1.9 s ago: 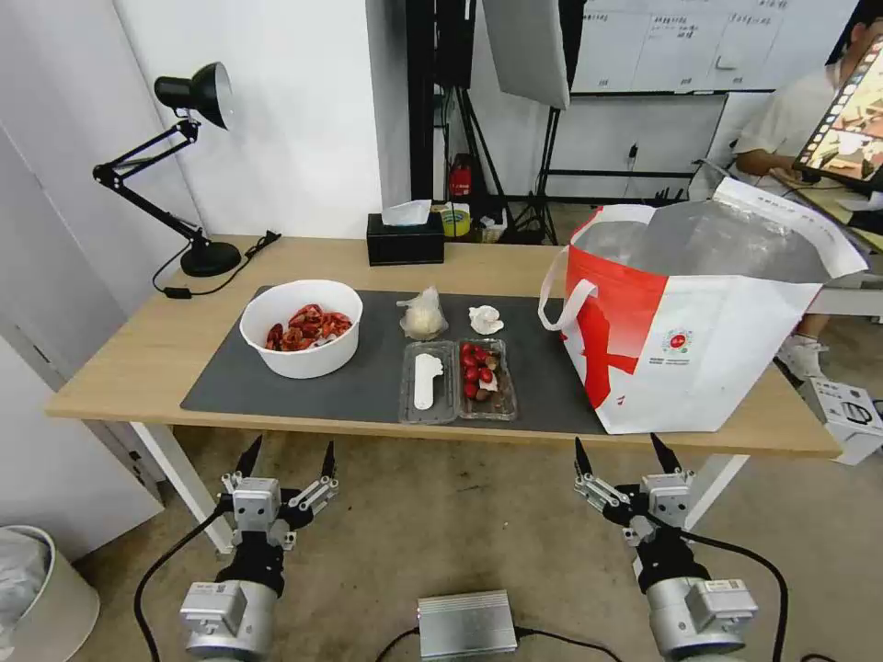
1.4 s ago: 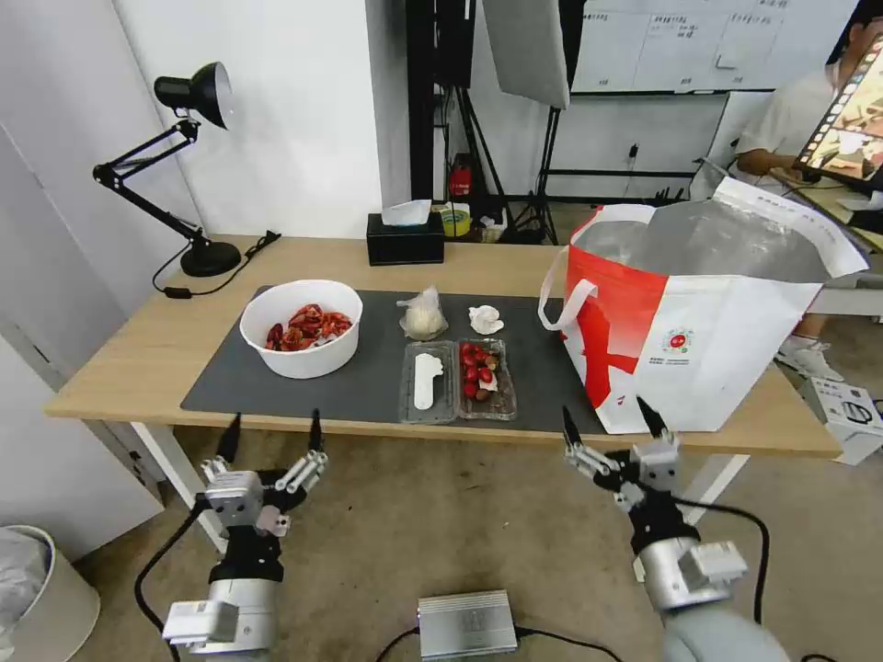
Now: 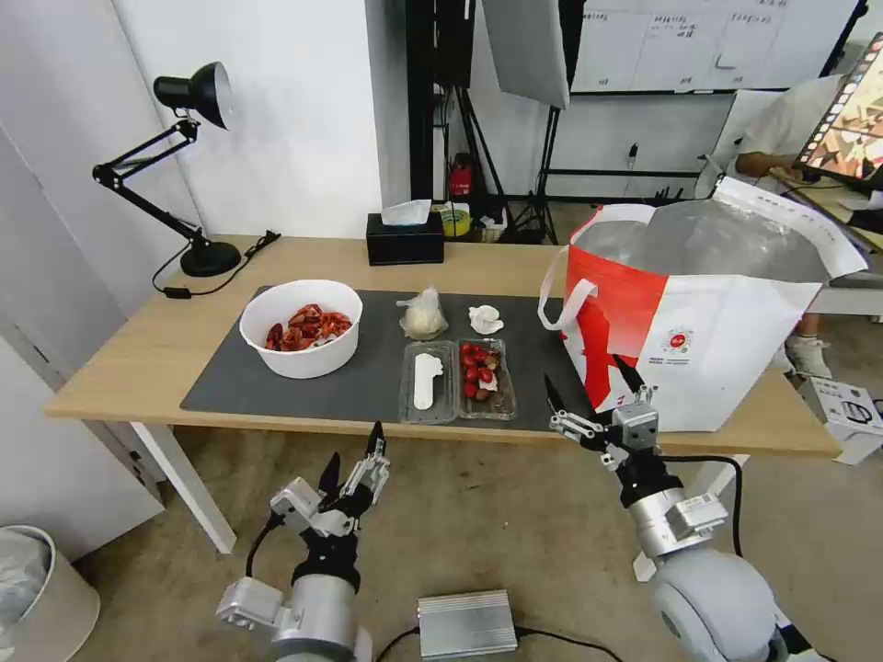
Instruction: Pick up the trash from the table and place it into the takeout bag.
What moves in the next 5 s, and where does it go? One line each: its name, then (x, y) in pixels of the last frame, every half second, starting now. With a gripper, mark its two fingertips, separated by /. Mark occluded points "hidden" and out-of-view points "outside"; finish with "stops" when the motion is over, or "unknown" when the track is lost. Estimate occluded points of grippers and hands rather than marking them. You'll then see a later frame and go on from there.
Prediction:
robot's left gripper: (336, 459)/(379, 425) (364, 455)/(398, 415) (385, 464)/(415, 422) (407, 455)/(434, 411) (421, 446)/(448, 400) (452, 439)/(479, 394) (449, 434)/(477, 390) (450, 433)/(479, 391) (446, 431)/(474, 388) (440, 424)/(468, 381) (440, 416)/(466, 372)
robot's right gripper: (616, 359)/(547, 379) (632, 373)/(561, 393) (662, 384)/(588, 401) (665, 396)/(591, 411) (668, 406)/(594, 418) (675, 410)/(600, 420) (672, 412)/(598, 422) (673, 414)/(599, 424) (666, 420)/(594, 429) (664, 421)/(593, 430) (656, 426)/(587, 435)

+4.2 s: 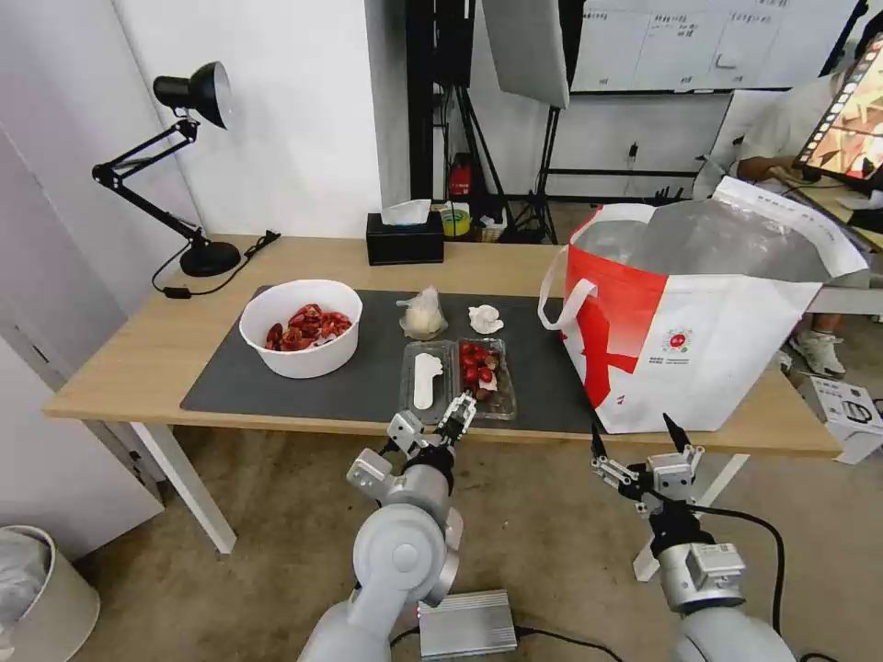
clear plastic clamshell box of cherry tomatoes: (458, 381) (459, 379) (460, 377) (464, 374) (470, 373) (477, 372) (483, 373) stops
robot's left gripper: (442, 428)/(470, 385) (440, 422)/(467, 379) (438, 411)/(464, 367) (433, 401)/(458, 357) (427, 383)/(452, 338) (444, 380)/(470, 335) (462, 380)/(490, 336) (474, 381)/(506, 339) (479, 369)/(506, 350) (483, 361)/(488, 360) (489, 377)/(489, 377)
robot's right gripper: (666, 419)/(594, 428) (663, 423)/(592, 431) (653, 428)/(584, 437) (649, 429)/(580, 439) (648, 430)/(580, 440) (649, 432)/(581, 441) (651, 432)/(582, 441) (655, 433)/(585, 441) stops

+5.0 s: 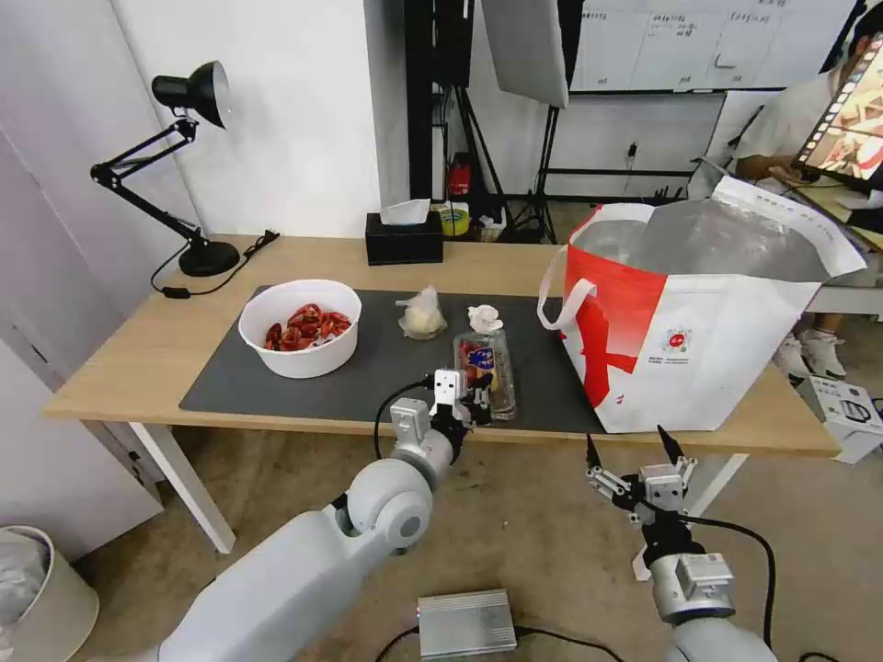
robot's left gripper: (489, 377)/(489, 377) (481, 382)/(481, 382) (507, 389)/(507, 389) (491, 378)/(492, 378) (484, 383)/(484, 383) stops
robot's right gripper: (660, 431)/(589, 438) (642, 425)/(576, 429) (606, 409)/(561, 390) (595, 388)/(556, 366) (570, 386)/(536, 359) (550, 380)/(517, 352) (537, 369)/(504, 340) (521, 371)/(488, 341) (514, 371)/(480, 342) (506, 368)/(472, 339) (498, 371)/(464, 342)

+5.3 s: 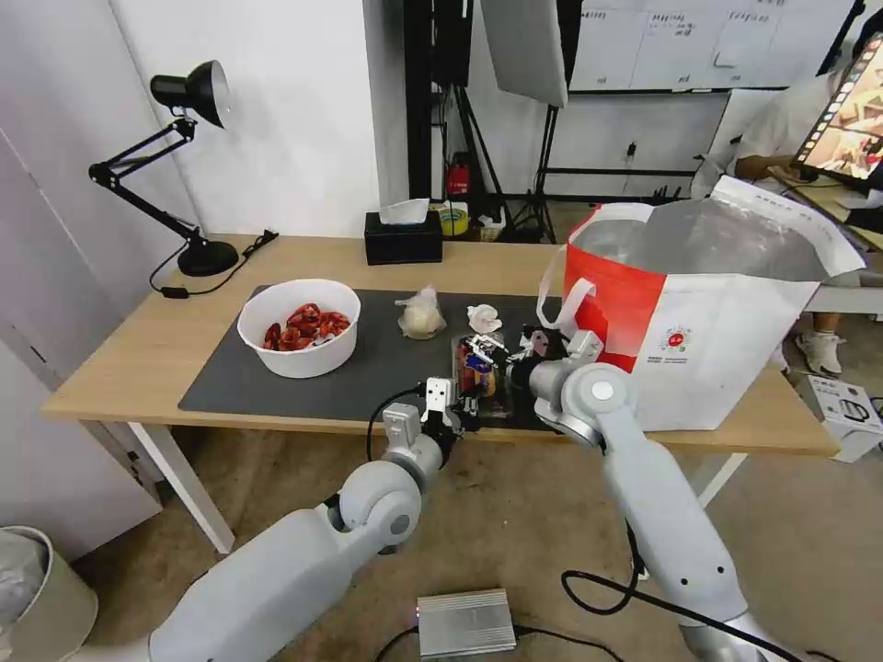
clear plastic clamshell box of cherry tomatoes: (481, 376) (475, 376) (473, 378) (473, 378) (470, 378) (472, 368) (477, 336) (493, 281) (529, 237) (583, 201) (641, 182)
robot's left gripper: (481, 386)/(481, 386) (484, 385)/(485, 385) (485, 382)/(485, 382) (462, 375)/(463, 375) (425, 376)/(426, 376) (390, 381)/(397, 381) (373, 389)/(409, 388) (355, 403)/(409, 401) (354, 407)/(409, 404) stops
robot's right gripper: (494, 372)/(462, 343) (486, 371)/(470, 357) (482, 366)/(482, 365) (482, 365)/(482, 365) (478, 359)/(478, 359) (481, 347)/(481, 346) (480, 320)/(479, 319) (504, 249)/(503, 249) (551, 198)/(551, 198) (611, 168)/(611, 168) (676, 146)/(675, 146)

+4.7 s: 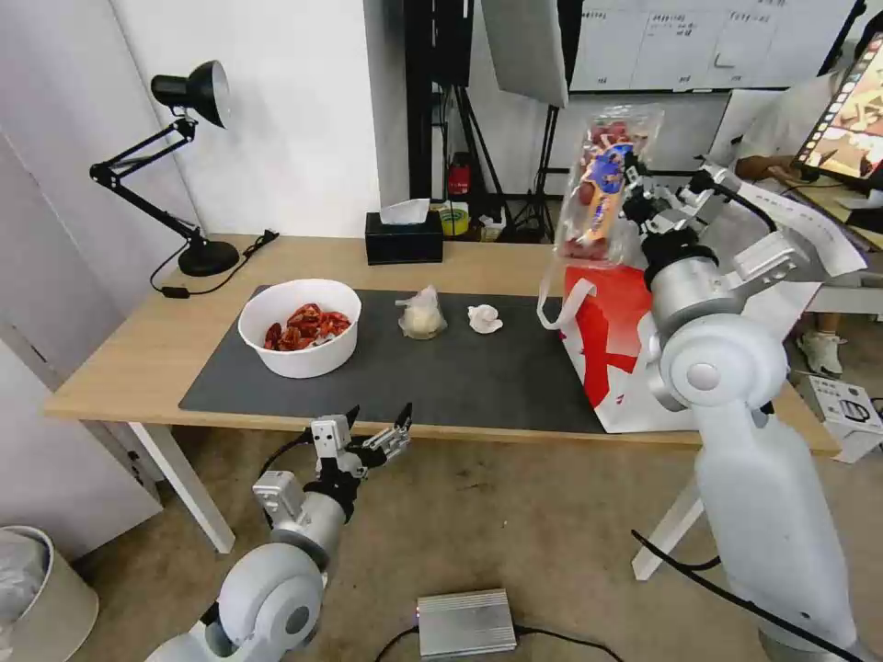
clear plastic clamshell box of cherry tomatoes: (607, 188) (664, 178) (671, 200) (662, 221) hidden hidden hidden hidden hidden hidden hidden
robot's left gripper: (356, 410)/(411, 405) (359, 411)/(413, 406) (359, 413)/(413, 408) (359, 415)/(414, 410) (358, 413)/(413, 409) (358, 411)/(413, 406) (356, 410)/(412, 405) (351, 409)/(406, 404) (334, 406)/(392, 404) (316, 407)/(376, 408) (311, 415)/(371, 419)
robot's right gripper: (635, 157)/(635, 157) (689, 150)/(689, 150) (696, 171)/(695, 171) (686, 198)/(683, 196) (702, 212)/(672, 189) (704, 223)/(656, 186) (682, 191)/(636, 158) (581, 246)/(528, 250) (577, 311)/(520, 332) (594, 386)/(535, 396) (599, 420)/(540, 425)

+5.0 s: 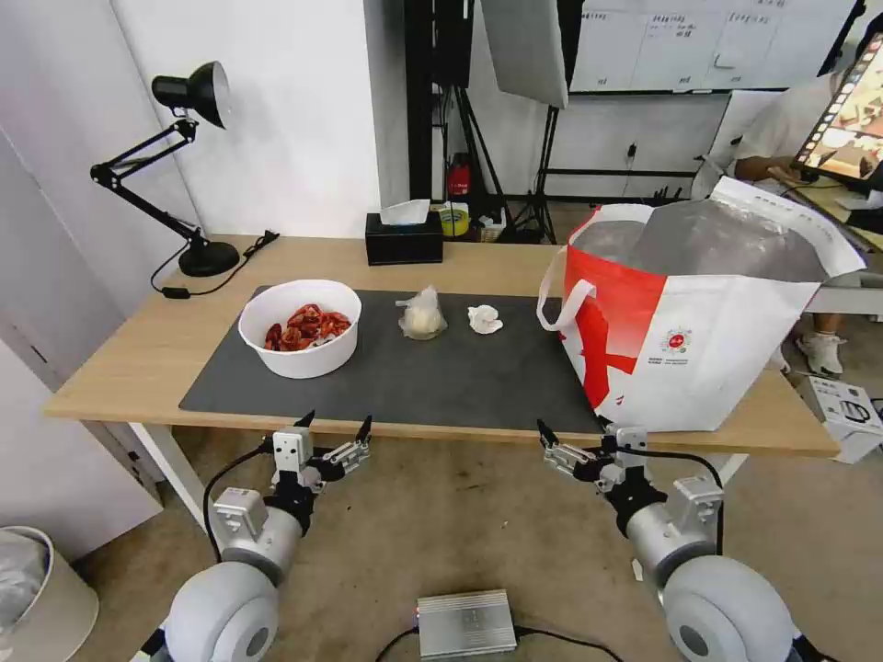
robot's left gripper: (311, 415)/(371, 419) (309, 420)/(369, 424) (307, 423)/(368, 426) (306, 427)/(366, 431) (301, 432)/(362, 434) (300, 437)/(359, 436) (294, 432)/(353, 431) stops
robot's right gripper: (599, 420)/(540, 425) (598, 428)/(538, 432) (587, 422)/(528, 427) (538, 366)/(484, 377) (500, 335)/(449, 345) (502, 314)/(452, 322) (501, 304)/(452, 309) (499, 308)/(452, 312) (502, 313)/(456, 315) (493, 319)/(461, 318) (487, 321)/(481, 321)

